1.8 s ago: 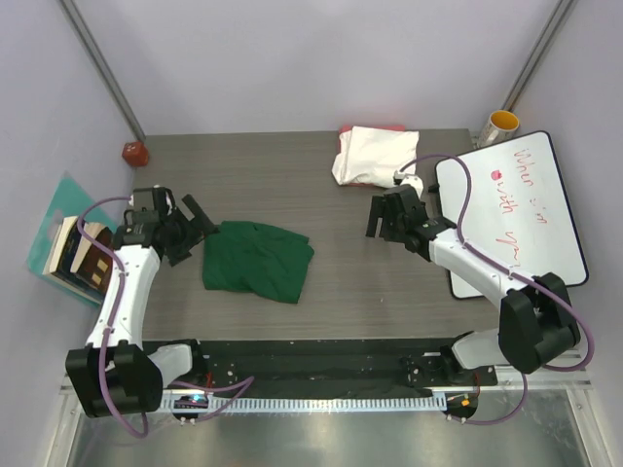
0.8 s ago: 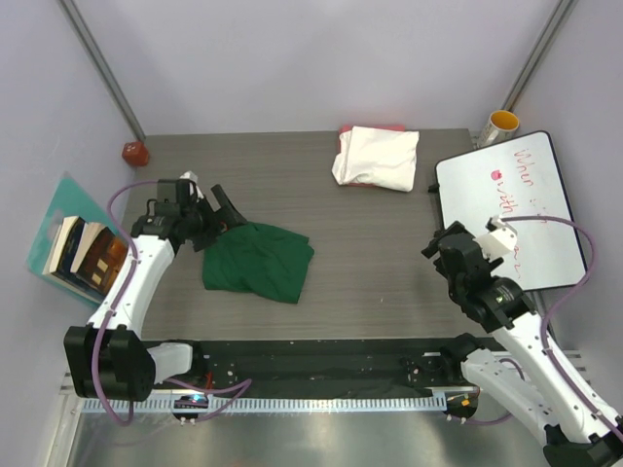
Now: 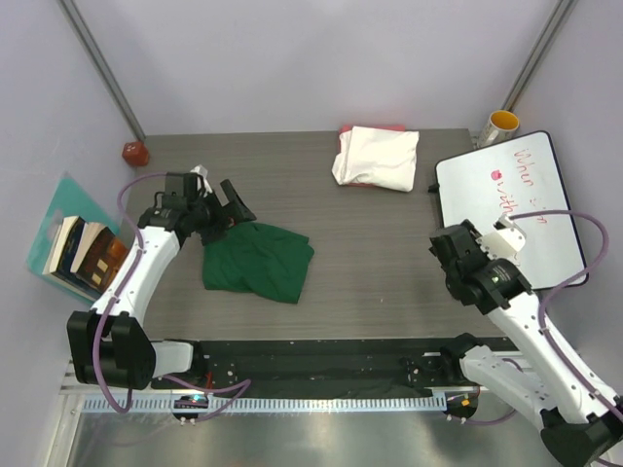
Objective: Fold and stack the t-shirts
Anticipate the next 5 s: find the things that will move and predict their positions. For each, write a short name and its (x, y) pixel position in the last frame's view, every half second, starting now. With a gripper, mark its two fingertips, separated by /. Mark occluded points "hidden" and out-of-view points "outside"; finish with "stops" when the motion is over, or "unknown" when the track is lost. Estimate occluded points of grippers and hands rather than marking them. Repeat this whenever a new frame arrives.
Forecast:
robot's left gripper: (228, 232)/(254, 216) (228, 232)/(254, 216) (228, 232)/(254, 216) (229, 233)/(255, 218) (229, 233)/(256, 218) (230, 235)/(256, 220) (231, 236)/(257, 221) (237, 234)/(263, 220) (246, 232)/(272, 220) (246, 229)/(273, 216) (248, 228)/(275, 215)
robot's right gripper: (445, 246)/(469, 270) (436, 203)/(459, 226) (472, 182)/(493, 207) (501, 163)/(525, 187) (494, 175)/(517, 200) (483, 220)/(505, 246) (489, 240)/(508, 270) (488, 269)/(506, 301) (499, 284)/(513, 320) (500, 277)/(511, 312) (508, 289)/(515, 323)

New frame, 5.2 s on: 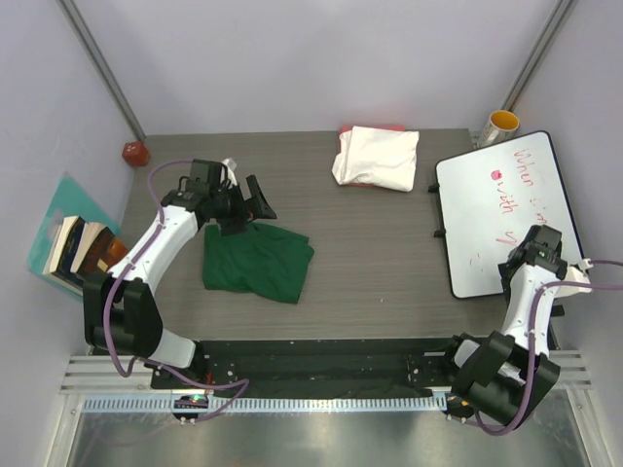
whiteboard with red writing: (509, 218) (510, 218) (510, 218) (510, 218) (510, 218) (510, 217) (509, 216) (507, 194) (503, 187) (494, 174) (484, 162)
robot's left gripper: (248, 228)/(275, 215) (249, 228)/(276, 215) (257, 230)/(283, 218) (256, 227)/(283, 216) (258, 228)/(286, 218) (262, 231)/(290, 222) (269, 238)/(299, 229) (275, 242)/(306, 235) stops
robot's right gripper: (508, 285)/(517, 318) (499, 267)/(509, 296) (502, 273)/(513, 306) (493, 272)/(505, 306) (496, 278)/(505, 313) (495, 282)/(502, 316) (488, 268)/(498, 297) (477, 253)/(477, 253) (468, 249)/(469, 249) (458, 237)/(459, 238) (452, 226)/(453, 226)

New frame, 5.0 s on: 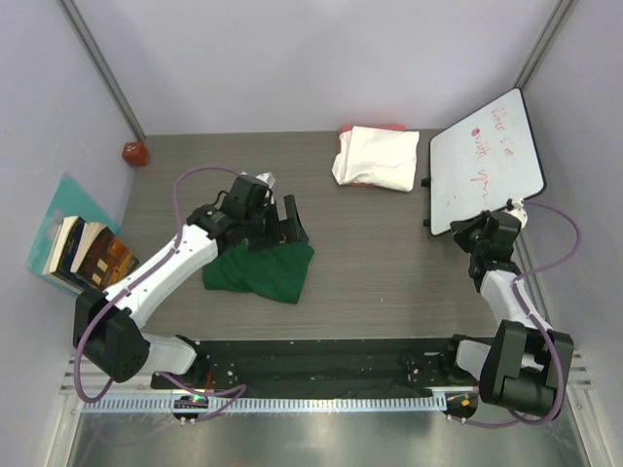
whiteboard with red writing: (485, 162) (478, 160) (472, 159) (478, 160) (497, 161) (500, 160) (493, 153) (480, 155) (478, 149) (482, 154) (483, 156)
robot's right gripper: (454, 226)/(454, 227) (443, 223)/(444, 224) (449, 227)/(450, 228) (458, 229)/(459, 229) (474, 231)/(475, 232) (470, 229)/(472, 231) (459, 218)/(461, 220) (450, 227)/(452, 229) (448, 218)/(450, 220) (438, 225)/(452, 235) (442, 241)/(456, 249)

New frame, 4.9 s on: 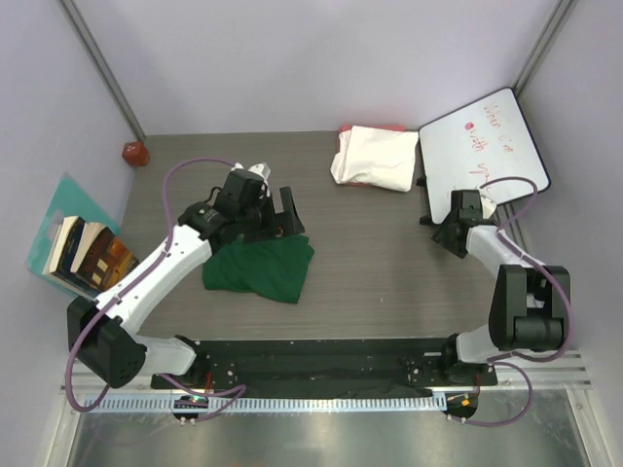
green t-shirt: (257, 260) (257, 260) (257, 260) (257, 260) (257, 260) (257, 260) (257, 260) (257, 249) (258, 192) (282, 216) (304, 240)
robot's left gripper: (271, 234)/(303, 228) (271, 236)/(303, 230) (236, 234)/(267, 221) (200, 251)/(230, 231) (203, 257)/(232, 239) (196, 266)/(223, 246) (194, 265)/(221, 244) (196, 270)/(224, 249) (195, 268)/(222, 246) (197, 271)/(224, 249) (200, 273)/(226, 251)
robot's right gripper: (440, 241)/(453, 250) (441, 246)/(455, 256) (391, 253)/(406, 259) (337, 239)/(352, 241) (274, 242)/(290, 240) (255, 234)/(270, 229) (255, 253)/(266, 249) (264, 245)/(264, 245) (251, 141)/(251, 141) (287, 89)/(287, 89) (285, 168)/(285, 168)

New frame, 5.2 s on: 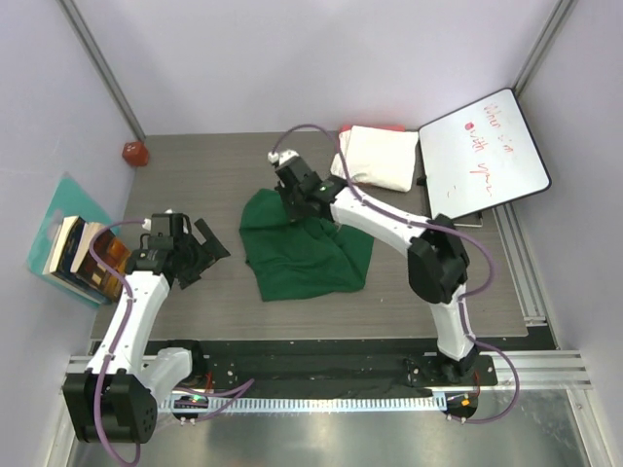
green t-shirt: (304, 247) (304, 235) (306, 207) (311, 245) (320, 252) (322, 253) (322, 253) (316, 251) (265, 236) (220, 223) (225, 225)
robot's left gripper: (200, 275)/(226, 253) (202, 274)/(228, 252) (206, 274)/(231, 253) (218, 276)/(245, 257) (227, 267)/(256, 250) (258, 229)/(289, 220) (261, 222)/(290, 217) (274, 220)/(274, 220) (222, 194)/(222, 194) (193, 178)/(194, 178) (203, 225)/(203, 225)
robot's right gripper: (291, 210)/(291, 210) (265, 144)/(265, 144) (305, 86)/(305, 86) (362, 213)/(362, 213) (390, 262)/(390, 262) (385, 272)/(399, 273) (387, 270)/(401, 271) (387, 270)/(400, 270) (405, 254)/(405, 254) (377, 202)/(392, 203) (313, 214)/(327, 213)

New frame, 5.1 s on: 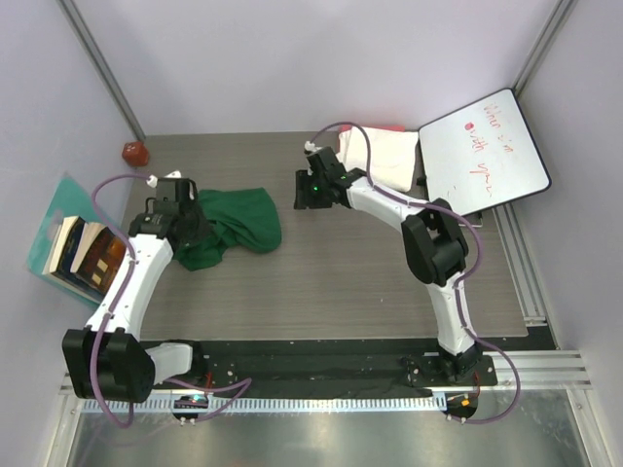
green t-shirt: (226, 225) (228, 231) (230, 232) (232, 232) (246, 230) (280, 213) (295, 190) (324, 207) (292, 218) (302, 107) (297, 189)
robot's left gripper: (207, 231)/(208, 231) (222, 249)/(223, 249) (224, 255)/(224, 255) (222, 255)/(222, 255) (196, 224)/(196, 223) (144, 187)/(144, 187) (120, 190)/(120, 190) (107, 190)/(107, 190) (143, 150)/(143, 150) (112, 84)/(113, 84) (153, 185)/(153, 185)
robot's right gripper: (296, 207)/(310, 206) (260, 181)/(276, 180) (254, 198)/(268, 197) (250, 205)/(250, 205) (289, 174)/(289, 174) (327, 126)/(328, 126) (404, 111)/(404, 111) (430, 111)/(431, 111) (379, 114)/(379, 114) (411, 15)/(411, 15) (395, 173)/(395, 173)

